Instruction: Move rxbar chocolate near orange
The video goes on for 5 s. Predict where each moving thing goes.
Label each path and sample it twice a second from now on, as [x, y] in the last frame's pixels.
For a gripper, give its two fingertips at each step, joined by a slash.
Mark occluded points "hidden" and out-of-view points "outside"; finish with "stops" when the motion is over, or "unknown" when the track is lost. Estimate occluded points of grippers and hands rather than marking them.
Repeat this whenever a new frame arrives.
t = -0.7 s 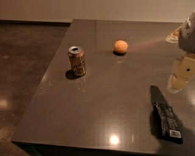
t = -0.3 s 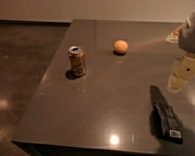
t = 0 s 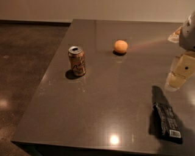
black rxbar chocolate bar: [168, 123] [168, 123] [168, 123] [168, 123] [168, 123] [168, 123] [168, 123] [168, 123] [168, 123] [168, 123] [174, 123]
robot gripper: [171, 89]/[170, 39] [161, 85]/[178, 41] [153, 86]/[185, 47] [147, 90]/[191, 58] [144, 95]/[194, 74] [141, 101]/[194, 87] [140, 106]/[194, 96] [141, 110]/[194, 103] [141, 115]/[194, 111] [151, 120]/[191, 120] [164, 122]/[184, 122]

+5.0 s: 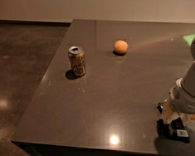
black rxbar chocolate bar: [174, 123] [168, 116] [168, 103] [172, 87] [175, 70] [170, 64] [162, 61] [155, 59] [149, 58] [144, 57] [140, 57]
robot gripper: [164, 122]/[184, 122] [160, 115]/[178, 116] [161, 103]/[178, 103] [165, 87]/[180, 85] [169, 71]/[183, 68] [164, 65]/[177, 62] [157, 62]/[169, 59] [150, 61]/[161, 57] [145, 59]/[155, 56] [141, 59]/[150, 55] [137, 59]/[146, 55]

